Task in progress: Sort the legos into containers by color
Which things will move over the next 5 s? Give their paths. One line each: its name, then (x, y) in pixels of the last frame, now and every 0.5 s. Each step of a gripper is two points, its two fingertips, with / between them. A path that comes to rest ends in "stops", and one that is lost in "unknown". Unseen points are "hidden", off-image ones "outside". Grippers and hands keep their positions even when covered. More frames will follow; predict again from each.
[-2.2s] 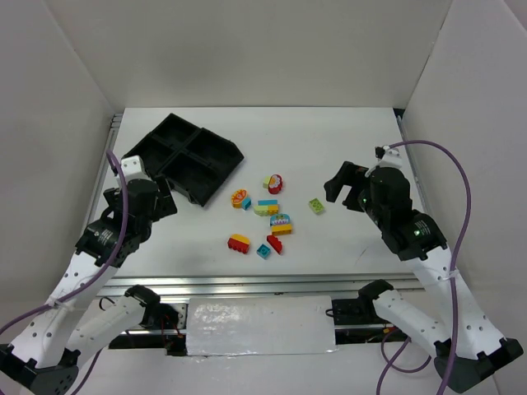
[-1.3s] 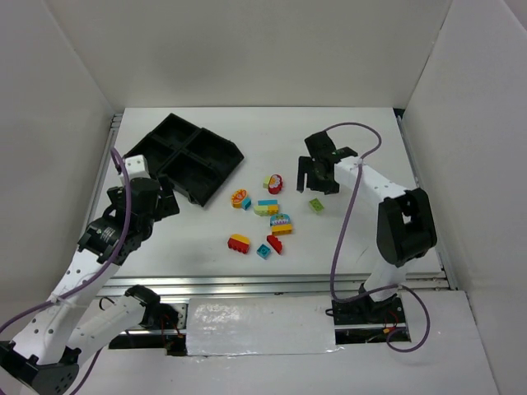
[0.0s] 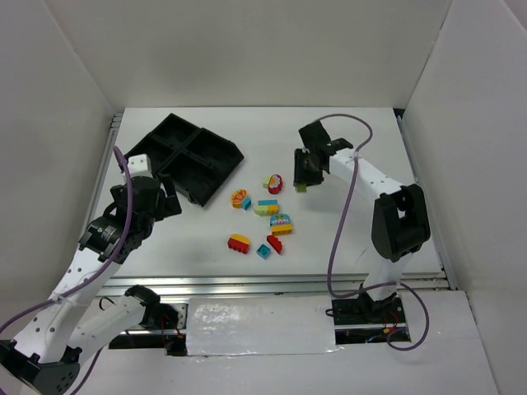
lime green brick: (301, 187) (240, 160) (215, 139) (207, 149) (206, 154) stops
robot's left gripper: (141, 204)/(173, 197) (139, 204)/(171, 197) (140, 204)/(172, 196) (140, 203)/(172, 197) (141, 203)/(173, 196) (143, 203)/(174, 197) (144, 203)/(176, 197) (164, 201)/(194, 198) (243, 197)/(260, 200) (260, 189)/(271, 195) (254, 186)/(269, 195)
robot's right gripper: (295, 184)/(304, 185) (234, 150)/(242, 154) (210, 138)/(217, 142) (205, 130)/(218, 137) (237, 151)/(258, 153) (264, 174)/(286, 177) (265, 182)/(284, 185) (272, 176)/(290, 180) (263, 173)/(284, 180) (257, 178)/(278, 185) (253, 176)/(273, 184)

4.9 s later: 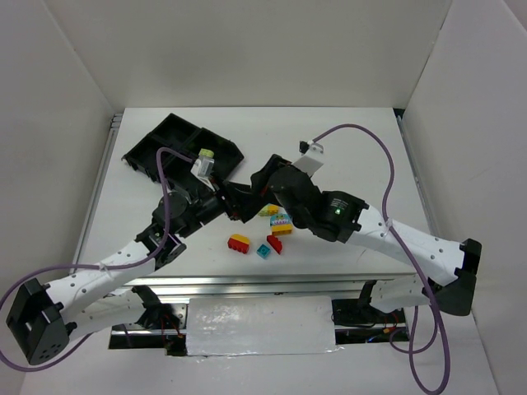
red rounded flower brick: (268, 188) (267, 189) (270, 188) (271, 184) (265, 184) (263, 183) (261, 183) (260, 186) (261, 200) (261, 204) (260, 209)
robot's left gripper: (255, 186)/(269, 195) (254, 186)/(268, 195) (243, 197)/(260, 205) (245, 195)/(262, 202) (253, 188)/(267, 195) (253, 186)/(266, 191) (256, 188)/(263, 190) (253, 188)/(260, 190) (253, 199)/(258, 205) (253, 203)/(258, 211) (254, 206)/(257, 214)
robot's right gripper: (254, 176)/(274, 184) (252, 177)/(273, 184) (261, 171)/(281, 179) (259, 171)/(279, 179) (254, 174)/(275, 181) (248, 175)/(269, 181) (245, 175)/(266, 181) (242, 177)/(270, 184) (258, 184)/(276, 179) (264, 211)/(266, 196) (267, 208)/(266, 200)

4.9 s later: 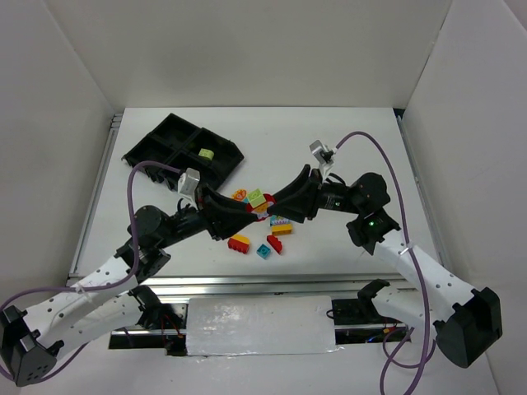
small lime green brick: (256, 197) (252, 204) (252, 205) (253, 208) (253, 206) (252, 197) hidden hidden (227, 158) hidden hidden
red rounded flower brick: (260, 207) (259, 215) (259, 217) (259, 219) (262, 222) (270, 219) (283, 193) (290, 195) (280, 198) (214, 175) (193, 171)
robot's left gripper: (254, 206)/(257, 214) (249, 193)/(262, 211) (257, 198)/(267, 211) (259, 204)/(265, 212) (261, 209)/(265, 217) (255, 192)/(260, 200) (216, 134)/(228, 131) (202, 130)/(214, 127) (190, 134)/(214, 127) (126, 176)/(155, 160) (116, 205)/(147, 190)
robot's right gripper: (267, 208)/(267, 200) (265, 214)/(265, 207) (265, 216)/(265, 209) (264, 219)/(264, 212) (268, 225)/(266, 216) (276, 221)/(275, 213) (289, 191)/(295, 190) (294, 195)/(301, 194) (285, 197)/(292, 197) (213, 171)/(222, 174) (187, 161)/(202, 165)

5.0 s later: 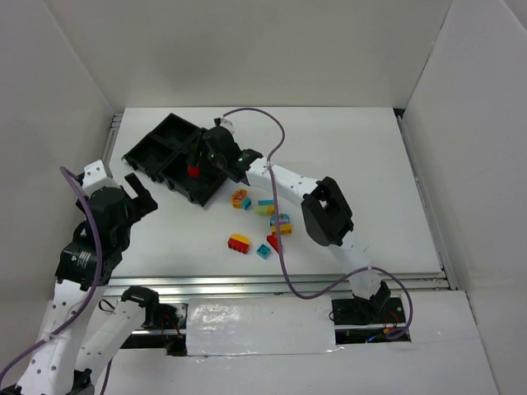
long red brick: (238, 245) (238, 245) (238, 245) (238, 245) (238, 238) (234, 220) (234, 220) (234, 220) (236, 221) (236, 231) (236, 228)
yellow curved brick: (240, 239) (240, 239) (240, 239) (240, 239) hidden hidden hidden (243, 218) (244, 217) (243, 228) (251, 225)
robot's left gripper: (116, 205)/(147, 190) (116, 204)/(147, 190) (122, 204)/(152, 191) (126, 203)/(156, 191) (146, 204)/(174, 194) (202, 207)/(218, 198) (226, 211)/(234, 206) (229, 212)/(234, 210) (234, 211)/(237, 213) (236, 220)/(235, 227) (239, 221)/(239, 228)
robot's right gripper: (187, 161)/(202, 165) (206, 184)/(227, 179) (229, 241)/(245, 224) (233, 252)/(246, 235) (234, 242)/(242, 233) (229, 225)/(239, 217) (226, 220)/(237, 213) (220, 224)/(241, 211) (255, 235)/(259, 218) (249, 234)/(249, 220) (244, 235)/(242, 228)

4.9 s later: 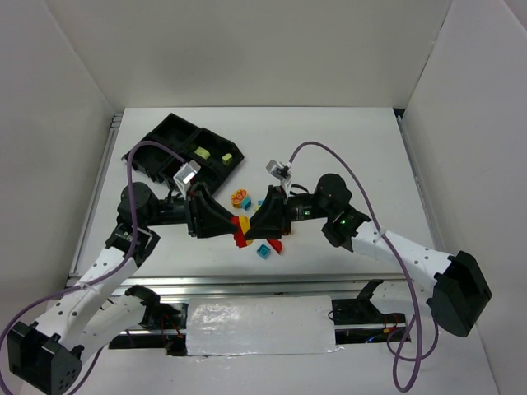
long red brick: (238, 232) (229, 209) (194, 178) (188, 170) (199, 188) hidden hidden hidden (200, 189) stops
yellow curved brick: (245, 230) (277, 203) (285, 200) (287, 204) (277, 209) (273, 214) (273, 219) (274, 222) (225, 172) (183, 133) (171, 133)
robot's left gripper: (239, 221)/(238, 228) (226, 198)/(231, 202) (179, 166)/(189, 161) (171, 166)/(190, 154) (202, 158)/(220, 151) (267, 203)/(271, 217) (277, 211)/(280, 224) (278, 213)/(279, 220) (225, 149)/(233, 149) (165, 116)/(175, 109) (157, 120)/(178, 109)
robot's right gripper: (243, 234)/(242, 229) (273, 206)/(275, 201) (281, 201)/(286, 199) (282, 206)/(288, 205) (274, 214)/(277, 212) (271, 222)/(271, 217) (271, 232)/(269, 226) (271, 231)/(269, 225) (267, 227)/(273, 213) (271, 218)/(286, 210) (268, 225)/(284, 218)

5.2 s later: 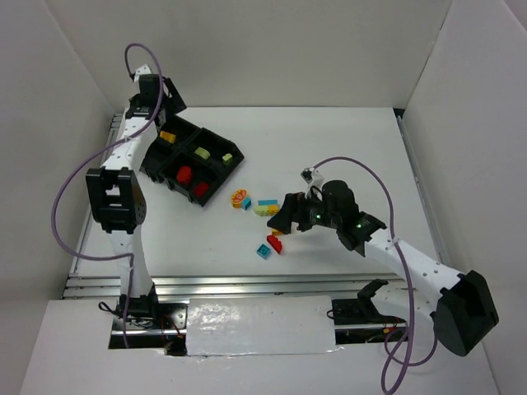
teal rounded picture brick: hidden (280, 220) (280, 220) hidden hidden (258, 221) (261, 219) (255, 207) (208, 176) (136, 152) (133, 150)
yellow rectangular brick: (282, 230) (282, 230) (282, 230) hidden hidden (265, 228) (267, 227) (269, 226) (269, 226) (270, 227) (271, 233)
robot's left gripper: (155, 115)/(178, 104) (179, 159)/(205, 152) (180, 195)/(207, 192) (182, 199)/(208, 196) (209, 191)/(230, 187) (256, 209)/(272, 207) (263, 211)/(276, 211) (264, 210)/(271, 210) (215, 169)/(222, 166) (128, 155)/(135, 145) (121, 150)/(133, 134)
robot's right gripper: (268, 223)/(286, 218) (266, 222)/(292, 219) (270, 229)/(295, 226) (274, 227)/(293, 225) (272, 213)/(292, 209) (258, 236)/(273, 223) (261, 232)/(276, 219) (263, 229)/(278, 216) (263, 233)/(278, 219) (263, 232)/(278, 220) (265, 240)/(279, 228)

